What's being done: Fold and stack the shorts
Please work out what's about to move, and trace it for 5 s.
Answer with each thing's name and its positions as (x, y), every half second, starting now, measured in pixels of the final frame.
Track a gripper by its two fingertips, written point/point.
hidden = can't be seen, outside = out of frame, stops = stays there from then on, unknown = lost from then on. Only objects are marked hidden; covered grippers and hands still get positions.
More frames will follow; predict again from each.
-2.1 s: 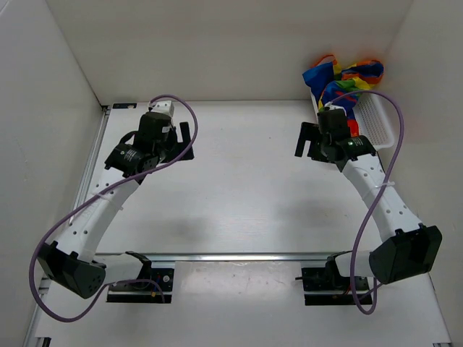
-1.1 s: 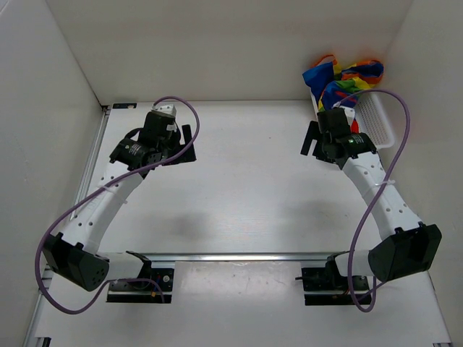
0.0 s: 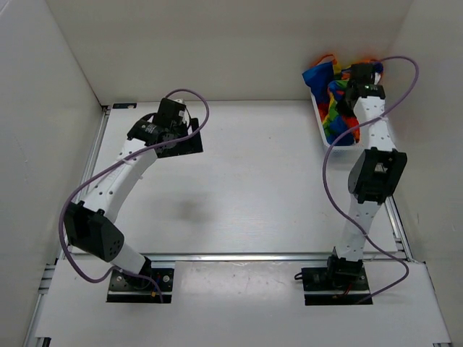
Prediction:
rainbow striped shorts: (340, 96) (298, 139) (257, 189) (257, 189) (258, 188) (241, 167) (208, 130) (224, 159) (226, 164) (225, 161) (225, 156)
robot's left gripper: (175, 154)/(199, 150) (148, 151)/(170, 140) (141, 147)/(162, 137) (167, 201)/(189, 194) (186, 197)/(186, 197) (187, 171)/(187, 171) (166, 104)/(166, 104) (158, 190)/(176, 182) (171, 221)/(190, 207) (190, 202)/(190, 202) (181, 181)/(181, 181)
robot's right gripper: (342, 113)/(342, 113) (272, 82)/(272, 82) (221, 191)/(239, 182) (266, 168)/(289, 170) (258, 148)/(279, 154) (257, 141)/(257, 141) (272, 75)/(272, 75) (293, 178)/(310, 182) (296, 193)/(306, 200) (286, 196)/(299, 207) (287, 184)/(287, 184)

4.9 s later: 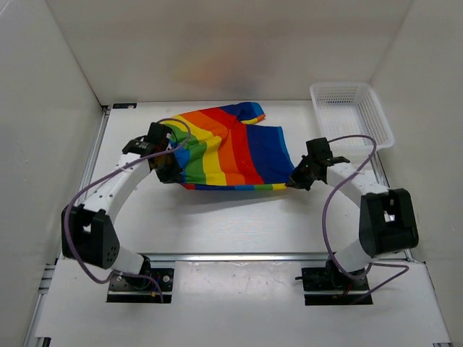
rainbow striped shorts: (225, 150) (227, 179) (227, 180) (228, 177) (229, 176) (229, 176) (229, 168) (234, 141) (250, 148) (256, 190) (210, 203)
robot's left gripper: (181, 181)/(181, 181) (170, 230)/(187, 217) (187, 233)/(198, 224) (183, 220)/(193, 214) (176, 222)/(190, 211) (182, 230)/(195, 219) (193, 218)/(193, 218) (177, 133)/(178, 132) (169, 129)/(170, 129) (173, 134)/(174, 134) (193, 135)/(194, 135)
robot's right gripper: (287, 184)/(287, 184) (299, 210)/(299, 210) (300, 207)/(300, 207) (301, 206)/(301, 206) (301, 206)/(301, 206) (301, 206)/(301, 206) (300, 204)/(300, 204) (309, 139)/(309, 139) (371, 118)/(371, 118) (418, 73)/(418, 73) (301, 123)/(301, 123)

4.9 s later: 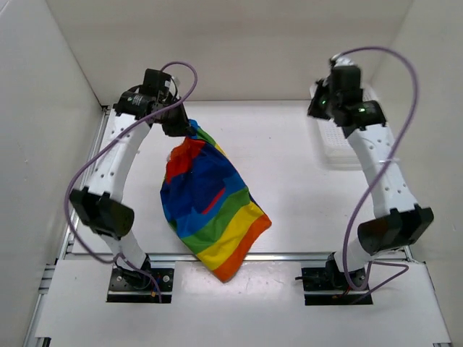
rainbow striped shorts: (210, 204) (210, 201) (210, 200) (210, 198) (238, 154) (254, 134) (242, 151) (237, 157) (225, 162) (219, 165) (219, 165)
robot's left gripper: (193, 134)/(194, 133) (190, 132)/(191, 131) (189, 132)/(190, 131) (189, 132)/(190, 131) (184, 113)/(185, 113) (158, 112)/(158, 112) (172, 107)/(172, 106) (180, 108)/(180, 107) (157, 130)/(164, 121) (144, 176)/(158, 162) (156, 170)/(156, 170)
robot's right gripper: (309, 108)/(309, 108) (263, 192)/(279, 192) (250, 203)/(265, 200) (263, 194)/(263, 194) (298, 124)/(298, 124) (361, 112)/(361, 112) (354, 78)/(354, 78) (284, 85)/(285, 85) (268, 120)/(288, 119) (253, 197)/(272, 199) (236, 220)/(255, 219)

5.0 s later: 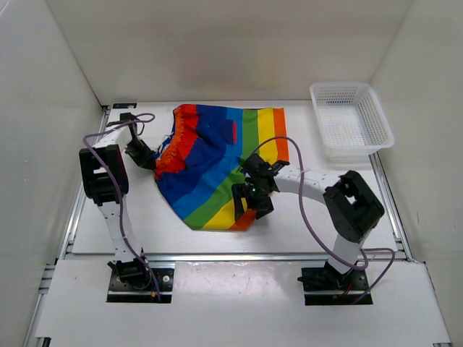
rainbow striped shorts: (219, 165) (219, 158) (248, 151) (246, 148) (250, 144) (249, 141) (244, 140) (248, 150) (250, 155) stops
robot's left gripper: (156, 170)/(156, 170) (154, 159)/(154, 159) (197, 161)/(197, 161) (215, 137)/(215, 137) (217, 130)/(217, 130) (208, 129)/(208, 129) (205, 138)/(205, 138) (200, 167)/(200, 167) (201, 155)/(201, 155) stops
robot's right gripper: (236, 219)/(255, 217) (252, 208)/(252, 208) (285, 138)/(299, 143) (264, 195)/(283, 200) (249, 196)/(267, 191) (293, 186)/(303, 186) (309, 195)/(322, 197) (278, 211)/(298, 220) (277, 219)/(284, 238) (285, 213)/(285, 230) (291, 216)/(291, 216)

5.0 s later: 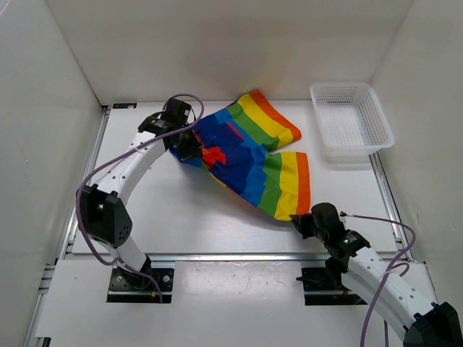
rainbow striped shorts: (250, 154) (247, 148) (254, 142) (263, 139) (261, 156) (243, 174) (234, 180) (229, 194) (228, 202) (227, 206) (226, 207)
robot's left gripper: (202, 155)/(202, 155) (198, 158)/(198, 158) (191, 97)/(191, 97) (164, 94)/(164, 94) (181, 94)/(181, 94) (193, 128)/(193, 128) (178, 121)/(178, 121) (166, 149)/(166, 149) (161, 177)/(161, 177) (147, 173)/(162, 163) (171, 177)/(171, 177)
robot's right gripper: (291, 216)/(291, 216) (299, 187)/(299, 187) (356, 108)/(356, 108) (403, 68)/(403, 68) (343, 41)/(343, 41) (283, 105)/(283, 105) (286, 115)/(286, 115) (258, 195)/(258, 195) (254, 241)/(254, 241) (246, 243)/(261, 233) (267, 219)/(283, 220)

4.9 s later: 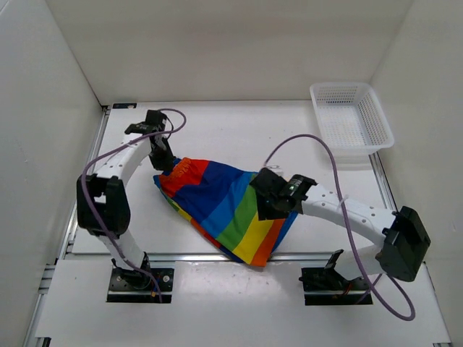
rainbow striped shorts: (227, 207) (224, 207) (220, 198) (217, 176) (216, 174) (212, 175) (199, 164) (202, 165) (200, 170) stops
robot's left gripper: (171, 170)/(171, 170) (168, 189)/(168, 189) (160, 191)/(160, 191) (129, 182)/(146, 166) (146, 204)/(160, 188) (149, 187)/(150, 186) (137, 141)/(139, 141) (162, 136)/(163, 135) (136, 177)/(137, 176) stops
robot's right gripper: (260, 218)/(272, 217) (271, 214)/(287, 220) (266, 178)/(269, 179) (263, 140)/(283, 144) (270, 154)/(291, 158) (271, 166)/(292, 169) (255, 183)/(265, 184) (239, 183)/(243, 183) (211, 171)/(211, 171) (196, 198)/(196, 198) (190, 184)/(190, 184)

